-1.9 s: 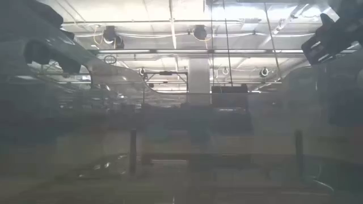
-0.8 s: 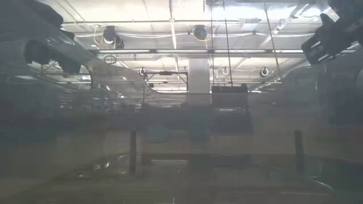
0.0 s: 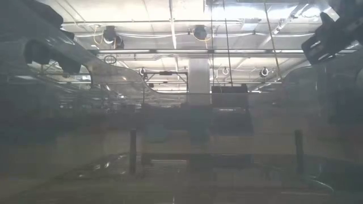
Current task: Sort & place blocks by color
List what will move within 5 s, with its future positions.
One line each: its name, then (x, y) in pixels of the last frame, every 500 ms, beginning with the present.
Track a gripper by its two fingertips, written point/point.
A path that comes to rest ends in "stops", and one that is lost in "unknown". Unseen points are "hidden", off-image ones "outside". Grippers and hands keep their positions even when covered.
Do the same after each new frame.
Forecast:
robot's right gripper: outside/(327, 39) outside/(324, 13) outside/(286, 11) (277, 5)/(266, 30) (272, 16)/(266, 35) (311, 80)/(304, 85) (329, 112)/(315, 109) (327, 128)/(312, 121) (325, 137)/(312, 129) (319, 138)/(314, 134) (287, 111)/(286, 109)

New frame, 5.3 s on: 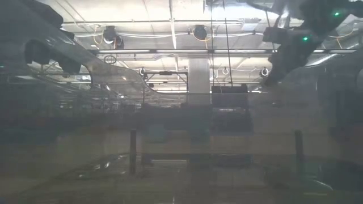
robot's right gripper: (266, 86)/(269, 83) (273, 94)/(278, 92) (272, 103)/(280, 100) (266, 98)/(271, 99) (306, 109)/(310, 112) (348, 129)/(349, 129) (362, 137)/(360, 135) (359, 137)/(356, 132) outside/(359, 128) outside outside

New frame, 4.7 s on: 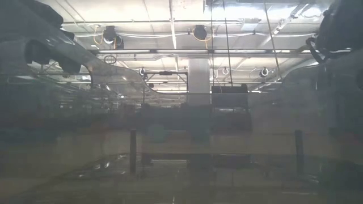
orange-red block: hidden hidden hidden (269, 58) (258, 54) (246, 51) (244, 54) (243, 57) (239, 54) (234, 47) (216, 43)
robot's left gripper: (96, 54)/(74, 38) (96, 54)/(74, 38) (96, 54)/(73, 38) (97, 47)/(74, 32) (98, 16)/outside outside (93, 0)/outside (93, 1)/outside outside (138, 20)/outside (160, 27)/outside
robot's right gripper: outside outside (320, 124)/(318, 126) (272, 62)/(268, 70) (256, 69)/(255, 76) (237, 60)/(237, 67) (237, 64)/(237, 70) (237, 64)/(237, 70) (237, 64)/(237, 70) (227, 50)/(227, 57) (210, 49)/(209, 54)

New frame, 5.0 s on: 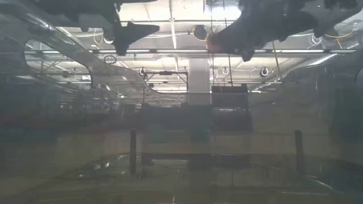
orange-red block: (216, 43) (204, 16) (203, 2) (204, 1) (204, 1) (204, 1) (204, 1) (201, 4) hidden hidden hidden
robot's left gripper: (160, 27)/outside (171, 32)/outside (194, 20)/outside (197, 17)/outside (209, 12)/outside (208, 7)/outside (208, 6)/outside (210, 9)/outside outside outside outside
robot's right gripper: (210, 49)/(209, 54) (199, 21)/(197, 27) (199, 7)/(195, 13) (200, 3)/(196, 7) (198, 9)/(195, 13) (198, 14)/(195, 15) (198, 15)/(194, 19) (225, 39)/(221, 47) (247, 41)/(243, 55) (249, 43)/(245, 57) (249, 44)/(245, 58)

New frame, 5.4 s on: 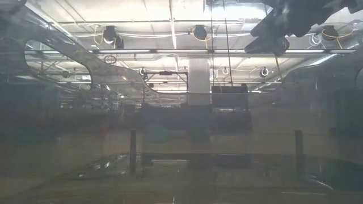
robot's left gripper: outside outside (98, 19)/outside (124, 18)/outside (129, 22)/outside (132, 24)/(131, 2) (133, 25)/(132, 4) (134, 27)/(136, 7) (144, 33)/(147, 11) (175, 4)/outside outside
robot's right gripper: (249, 44)/(245, 58) (261, 70)/(261, 81) (334, 116)/(345, 119) outside outside outside outside outside (303, 98)/(296, 99) outside outside

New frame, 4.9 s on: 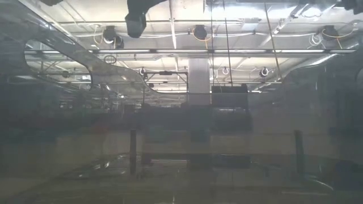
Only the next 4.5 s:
dark red block: hidden hidden hidden (201, 0) (200, 4) (199, 8) (199, 8) hidden hidden hidden
robot's left gripper: outside (195, 3)/outside outside (197, 9)/outside (197, 24)/outside (198, 15)/outside (197, 15)/outside (192, 21)/(195, 3) outside outside
robot's right gripper: outside outside outside outside (200, 7)/(200, 7) (200, 9)/(200, 9) (203, 3)/(201, 9) (246, 14)/(238, 29) (289, 34)/(274, 55) (271, 44)/(262, 60)

